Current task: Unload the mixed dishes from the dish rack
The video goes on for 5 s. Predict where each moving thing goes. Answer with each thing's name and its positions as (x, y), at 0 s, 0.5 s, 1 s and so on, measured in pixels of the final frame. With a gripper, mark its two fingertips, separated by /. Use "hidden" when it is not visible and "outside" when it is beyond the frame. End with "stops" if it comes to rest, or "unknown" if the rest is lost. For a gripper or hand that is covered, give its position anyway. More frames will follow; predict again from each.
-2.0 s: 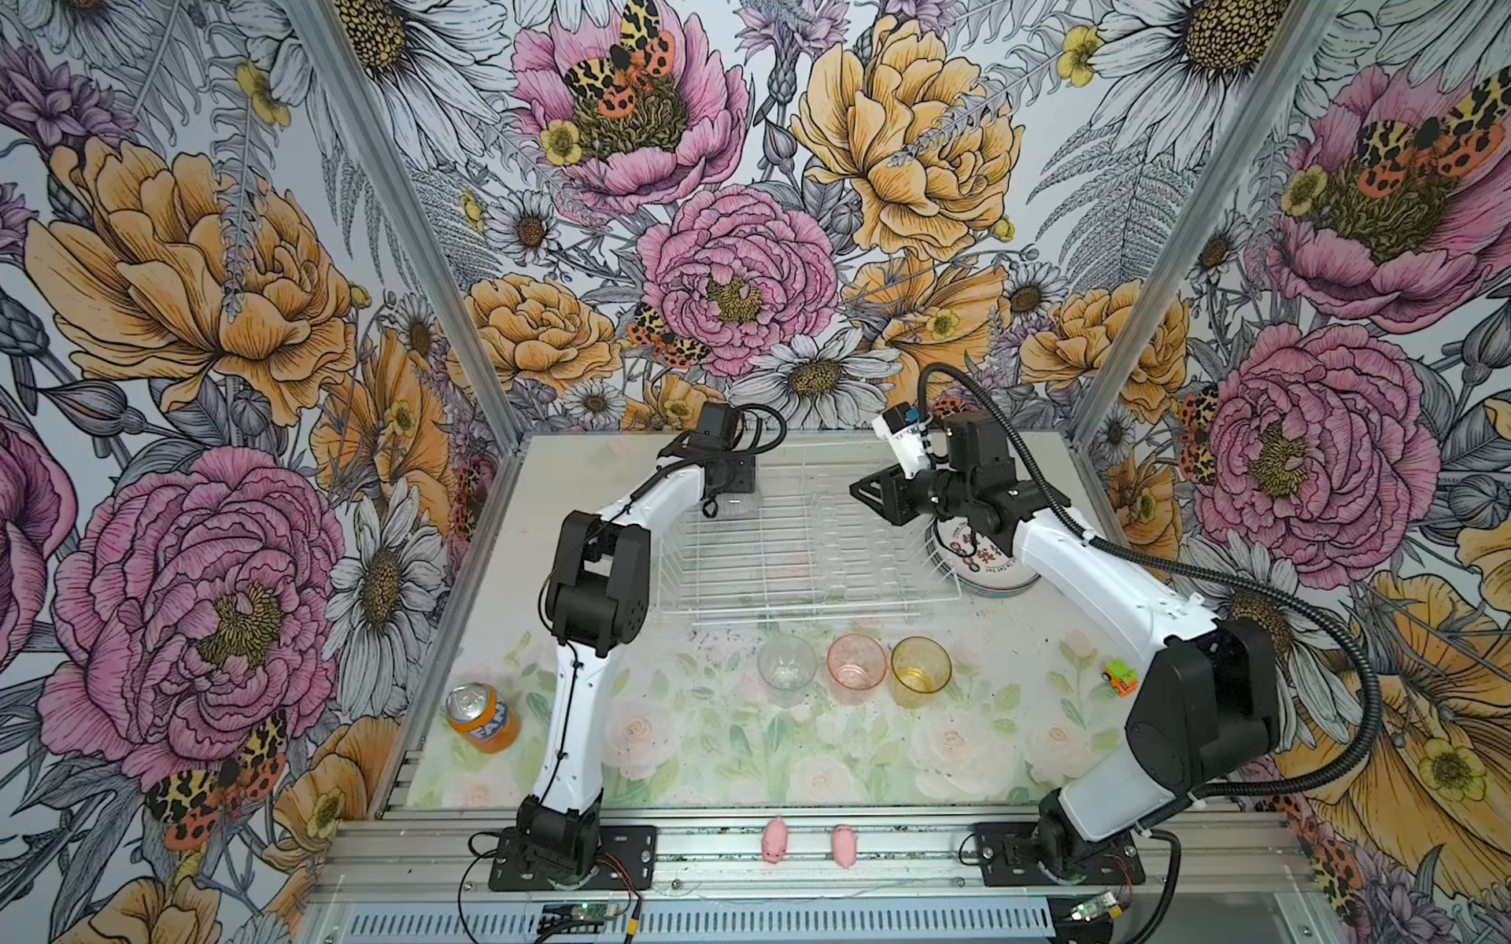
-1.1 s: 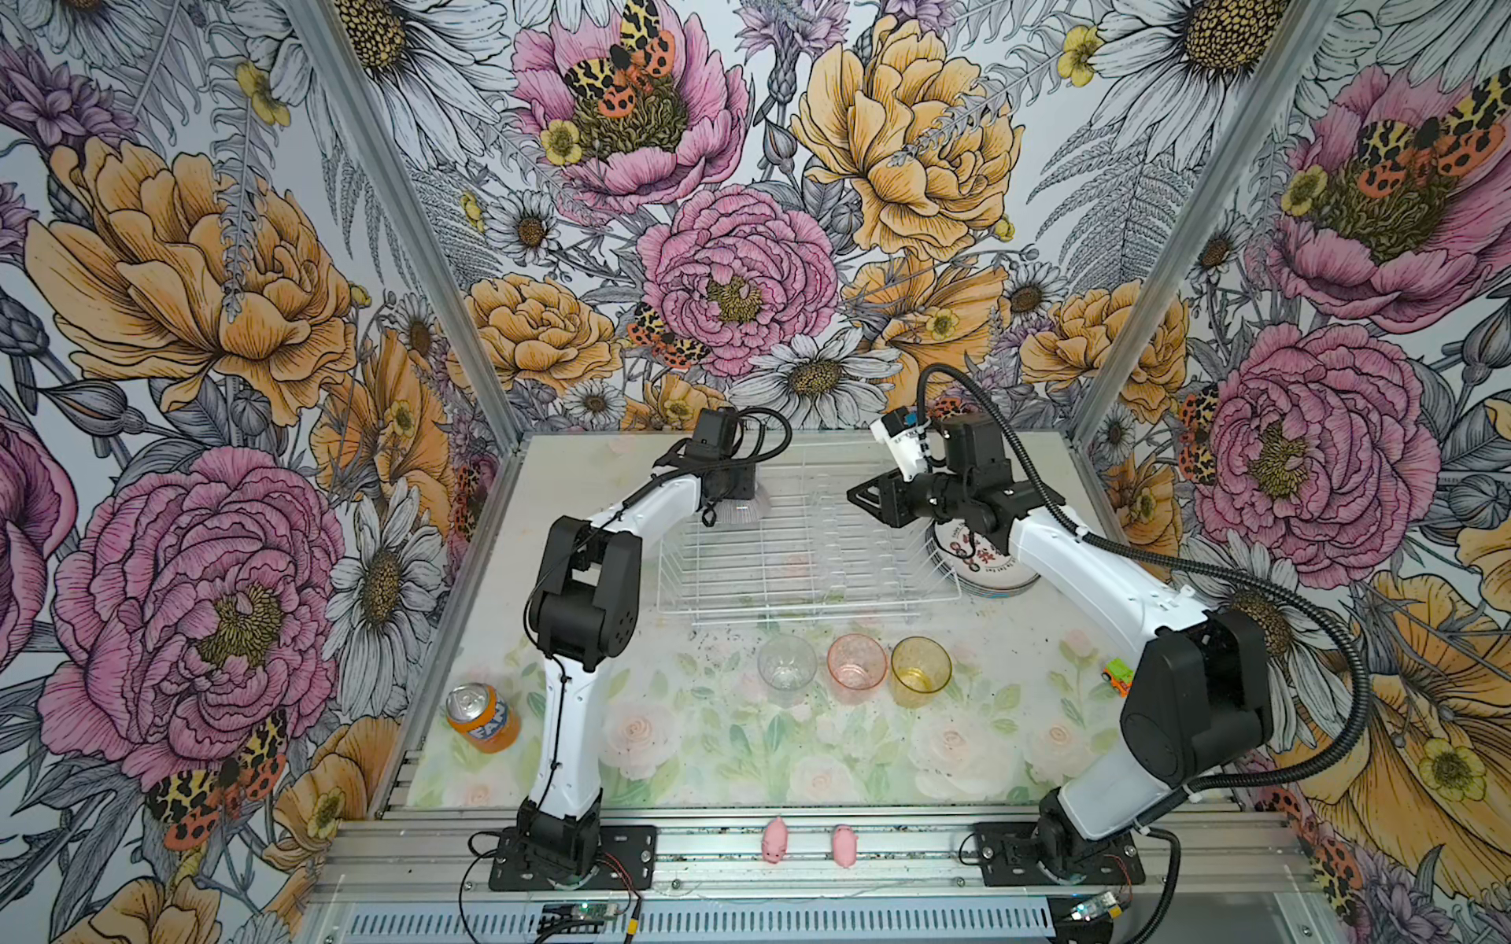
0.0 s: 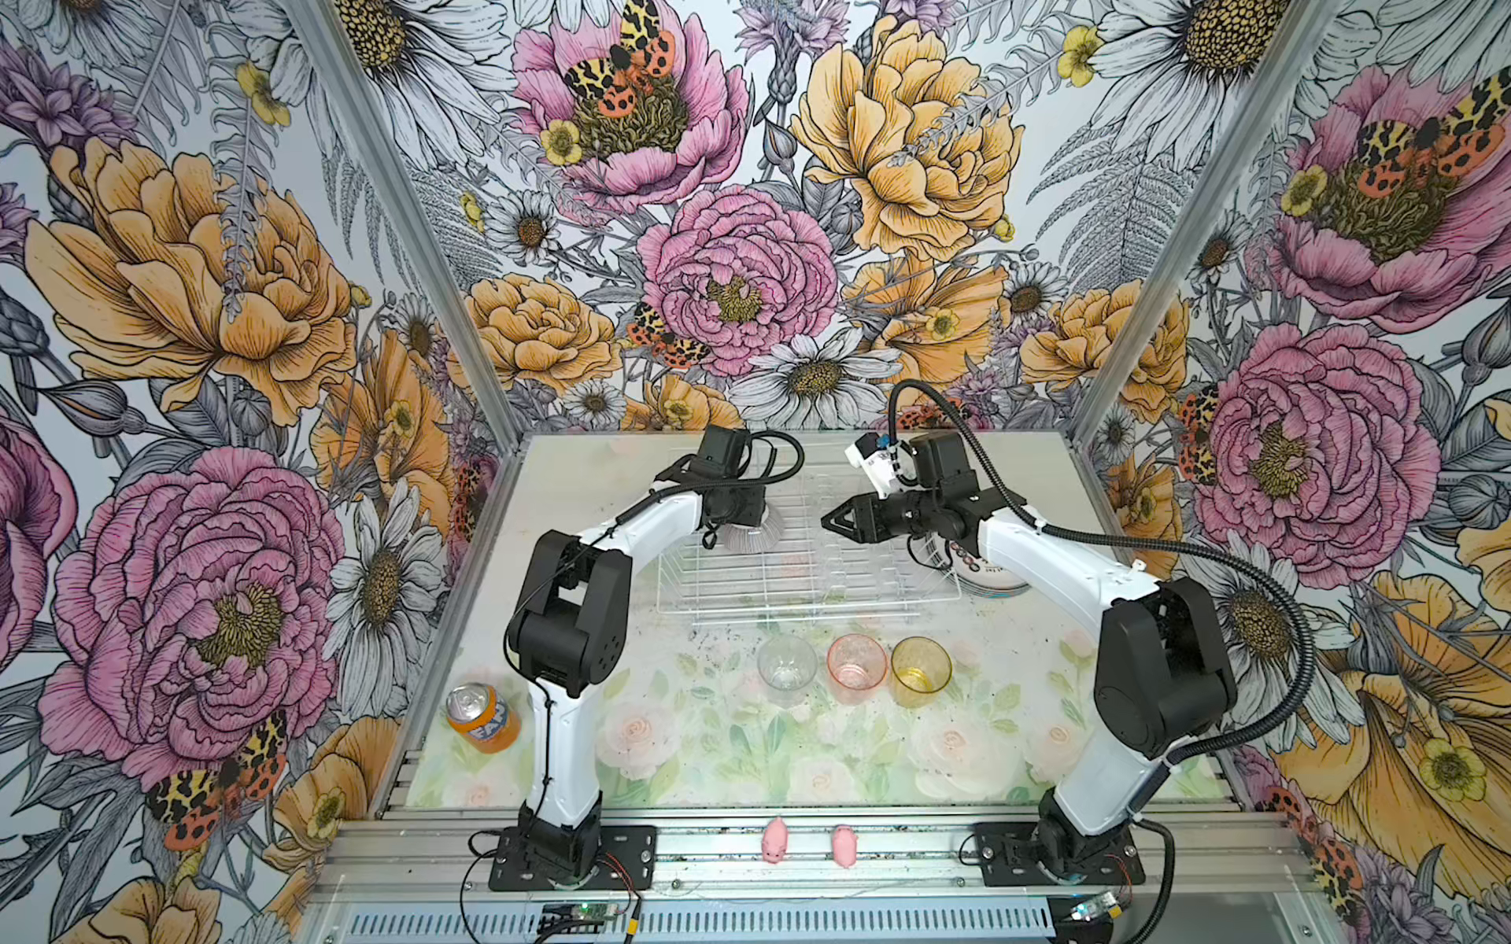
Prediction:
translucent purple bowl: (744, 524) (742, 540) (739, 552) (737, 554) (735, 557) (734, 557) (734, 557) (734, 557) (734, 555) (739, 550) (752, 542)
robot's left gripper: (737, 504)/(762, 507) (733, 520)/(759, 525) (723, 531)/(755, 541) (719, 542)/(751, 551) (716, 549)/(749, 559) (722, 535)/(754, 546) (723, 541)/(754, 551) (725, 540)/(750, 548) (723, 538)/(747, 547) (721, 536)/(745, 541) (734, 524)/(756, 525)
robot's right gripper: (823, 522)/(836, 519) (826, 525)/(839, 522) (828, 526)/(840, 523) (830, 525)/(842, 521) (830, 527)/(843, 523) (830, 528)/(843, 525) (830, 528)/(843, 525) (830, 529)/(843, 525) (828, 534)/(841, 532) (816, 539)/(829, 536) (802, 546)/(815, 545)

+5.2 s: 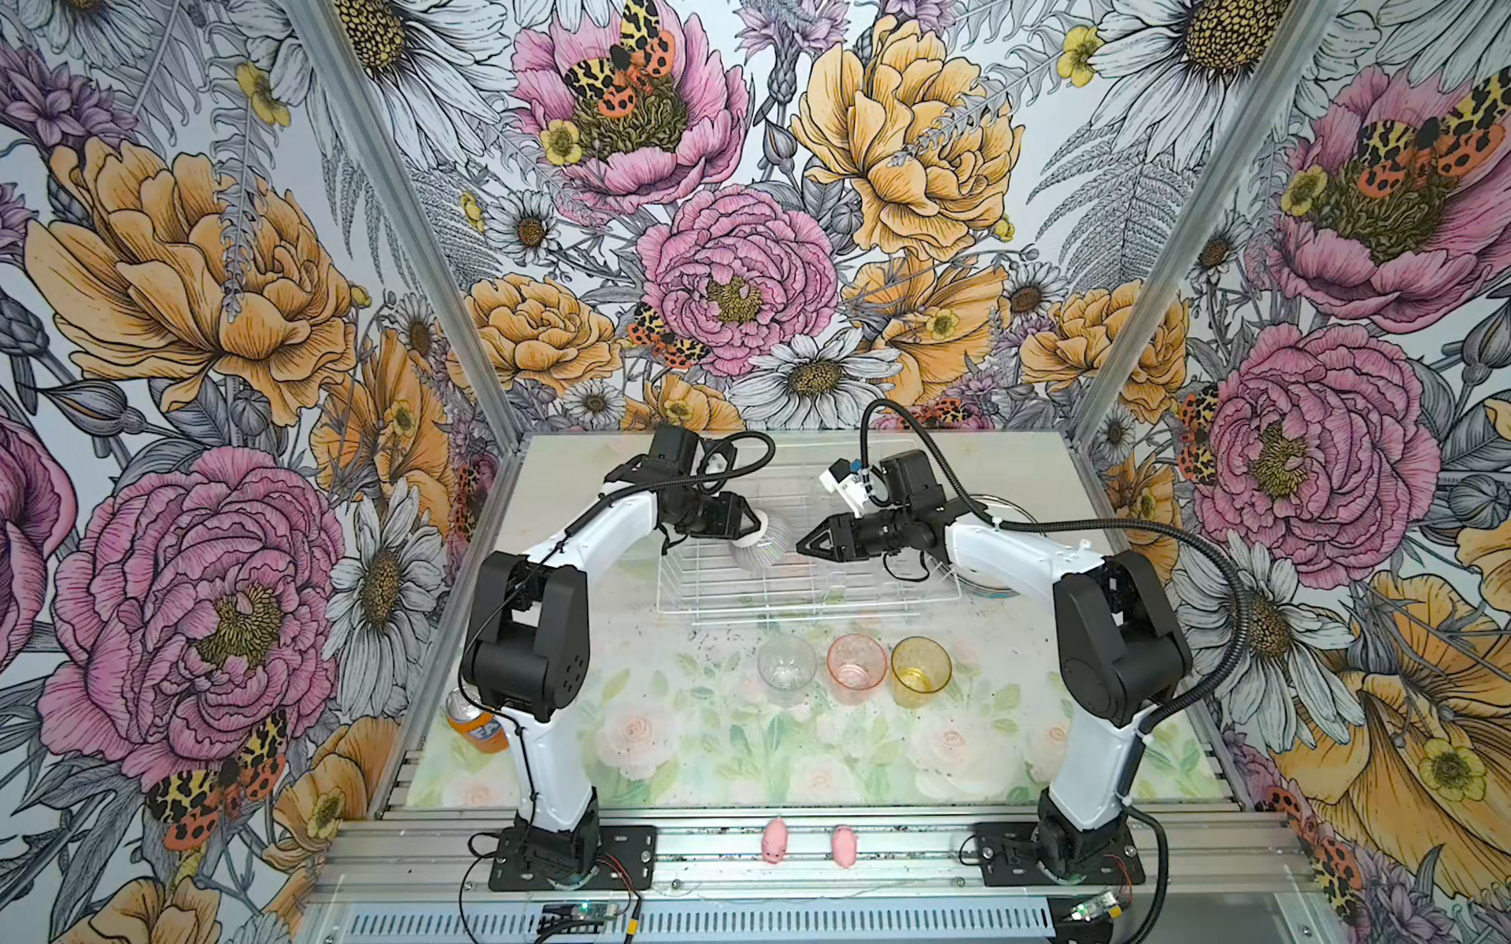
translucent purple bowl: (758, 538) (770, 533) (777, 517) (785, 513) (792, 510) (798, 508) (805, 505) (806, 513) (808, 523) (805, 530) (785, 561)
robot's left gripper: (737, 526)/(758, 526) (747, 525)/(766, 523) (753, 513)/(769, 509) (758, 509)/(773, 504) (763, 503)/(777, 498) (774, 496)/(787, 491) (780, 494)/(789, 491) (760, 486)/(777, 483) (716, 479)/(741, 477) (644, 522)/(677, 519) (618, 539)/(653, 534)
robot's right gripper: (798, 547)/(811, 547) (794, 542)/(806, 543) (794, 539)/(806, 540) (795, 519)/(805, 521) (794, 509)/(799, 511) (797, 500)/(798, 501) (796, 499)/(796, 500) (796, 506)/(796, 507) (792, 522)/(794, 522) (794, 536)/(796, 535) (764, 595)/(766, 592)

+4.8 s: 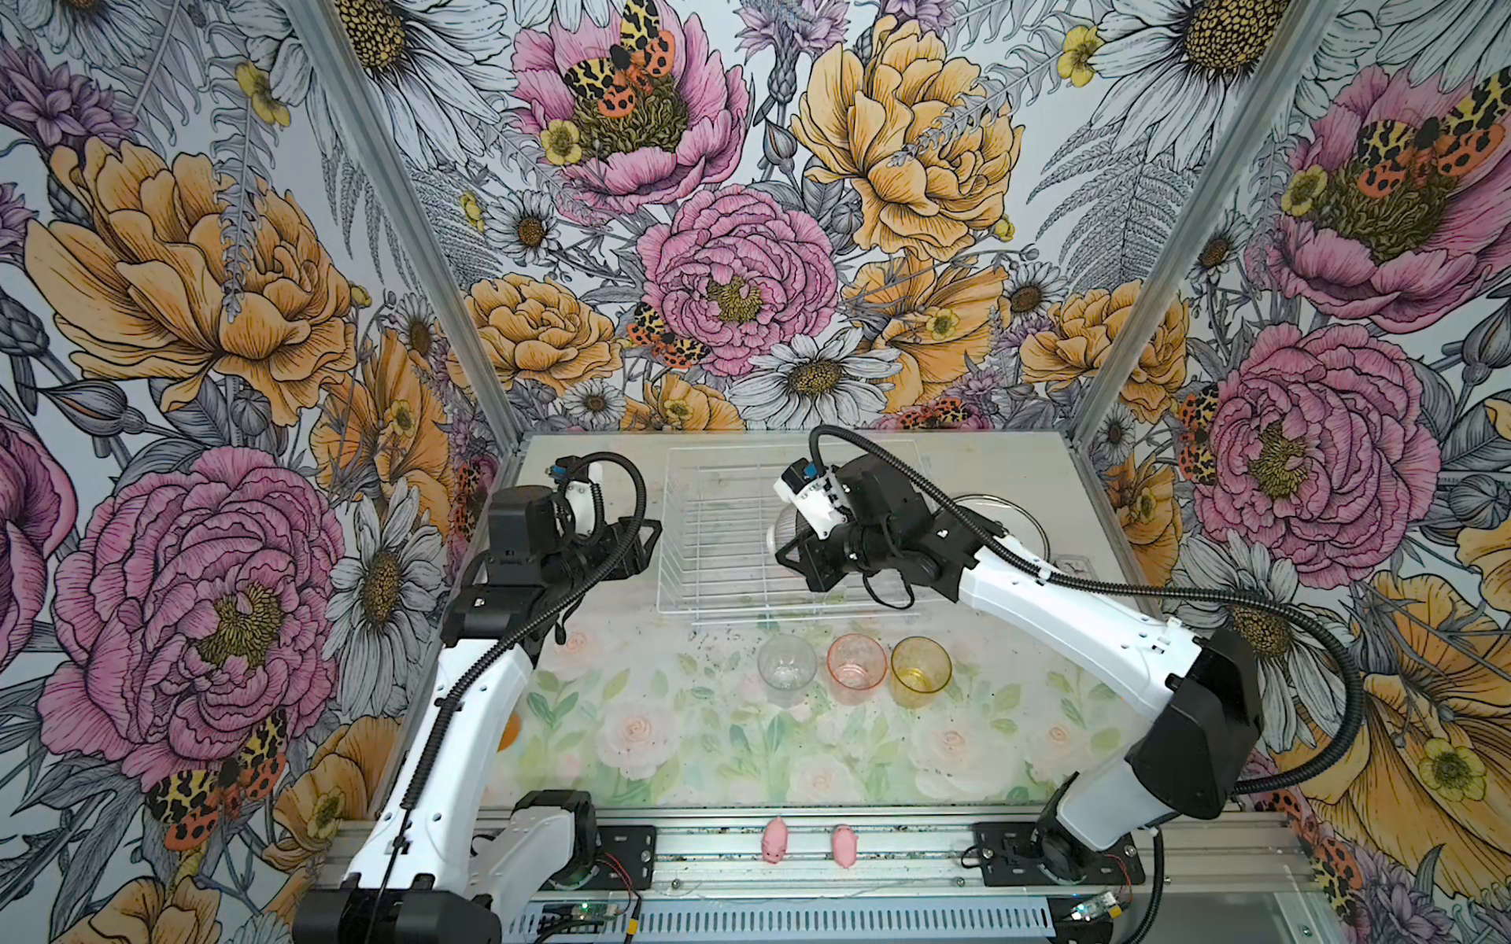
translucent purple bowl: (798, 538) (765, 596) (731, 654) (715, 689) (713, 688) hidden hidden hidden hidden hidden hidden
robot's left gripper: (624, 532)/(659, 527) (609, 543)/(643, 535) (591, 545)/(624, 534) (587, 541)/(620, 529) stops
robot's right gripper: (779, 557)/(782, 555) (745, 643)/(747, 638) (724, 724)/(725, 719) (728, 747)/(727, 742) (732, 734)/(731, 729) (720, 713)/(719, 708) (721, 706)/(720, 701) (720, 699)/(719, 695) (718, 697)/(718, 693) (720, 699)/(717, 686) (720, 700)/(716, 681)

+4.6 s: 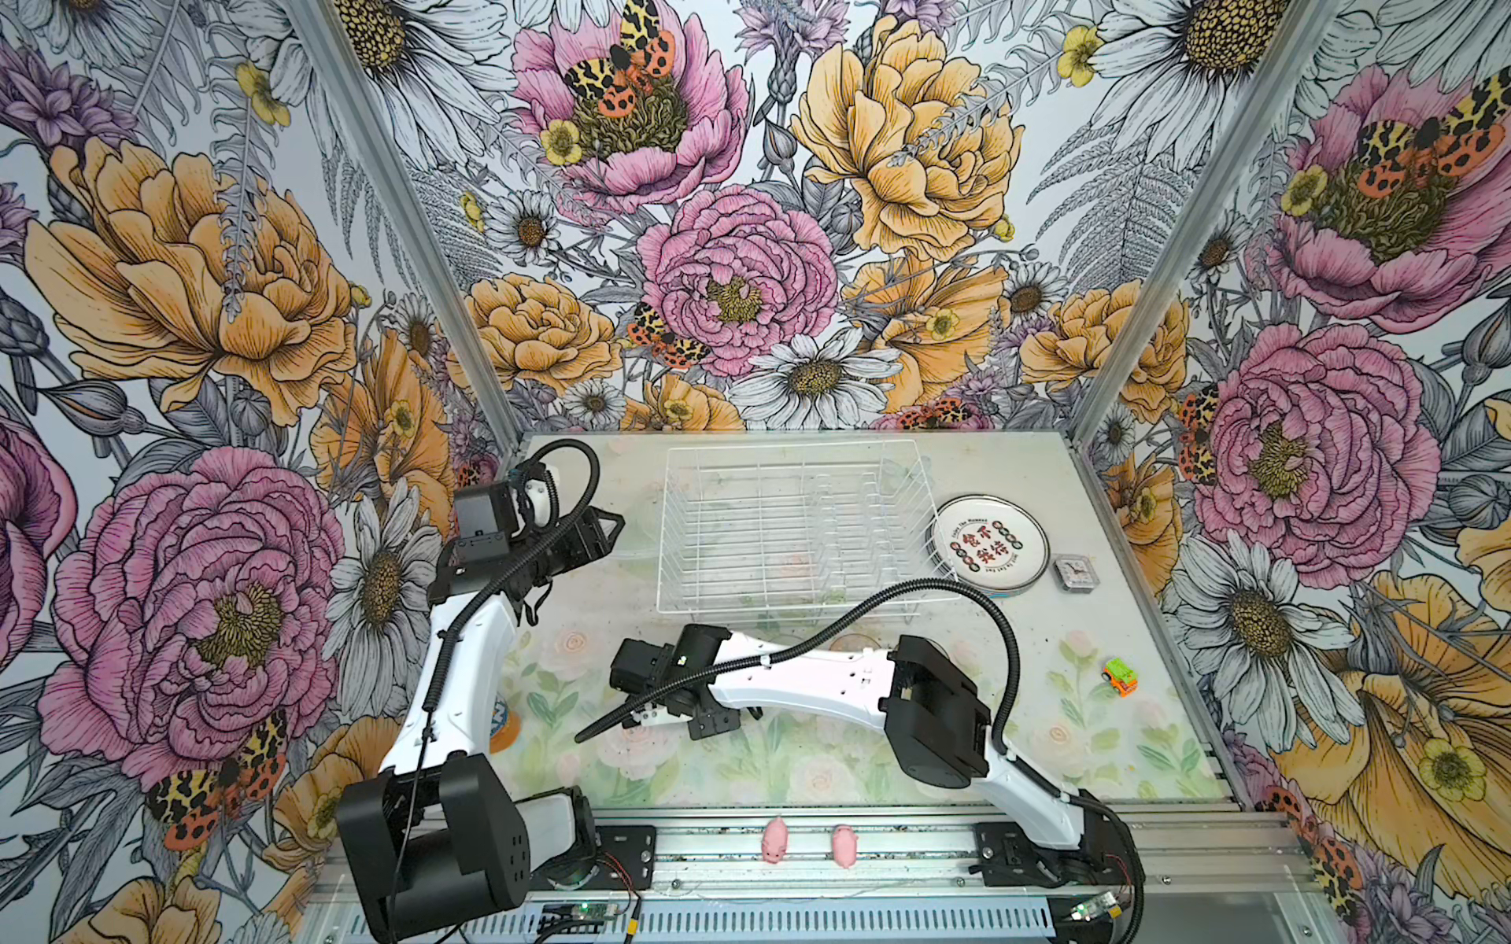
robot's left gripper: (590, 535)/(622, 522) (590, 535)/(623, 521) (590, 534)/(623, 520) (590, 534)/(623, 520) (585, 533)/(630, 516) (583, 533)/(633, 519) (582, 543)/(637, 537) (589, 566)/(645, 567) (589, 551)/(647, 556) stops
robot's right gripper: (720, 699)/(717, 685) (718, 699)/(714, 680) (710, 698)/(707, 678) (704, 692)/(702, 670) (773, 600)/(780, 577) (927, 503)/(954, 492) (1005, 499)/(1034, 503) (1015, 511)/(1043, 518) (1019, 540)/(1048, 548) (1010, 555)/(1039, 561) (998, 548)/(1058, 559)

